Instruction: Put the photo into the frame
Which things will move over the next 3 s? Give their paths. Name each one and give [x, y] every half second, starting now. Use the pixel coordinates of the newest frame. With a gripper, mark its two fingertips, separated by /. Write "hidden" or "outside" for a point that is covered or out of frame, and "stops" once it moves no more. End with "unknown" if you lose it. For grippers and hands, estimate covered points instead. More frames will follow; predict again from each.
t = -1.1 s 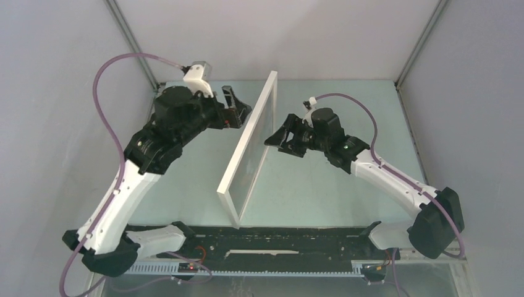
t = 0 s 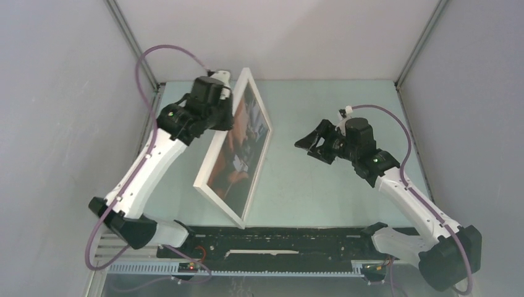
white picture frame with photo: [238, 151] [255, 153] [280, 154] [290, 156] [289, 160] stops
robot's left gripper: [227, 120]/[232, 120] [229, 128]/[232, 127] [250, 137]/[252, 135] [256, 144]/[258, 141] [229, 156]/[243, 147] [184, 104]/[206, 102] [159, 104]/[186, 110]
robot's right gripper: [297, 143]/[308, 152] [307, 147]/[318, 156] [316, 149]/[327, 158] [321, 149]/[332, 158] [335, 142]/[353, 150] [356, 138]/[379, 137] [375, 142]/[400, 139]

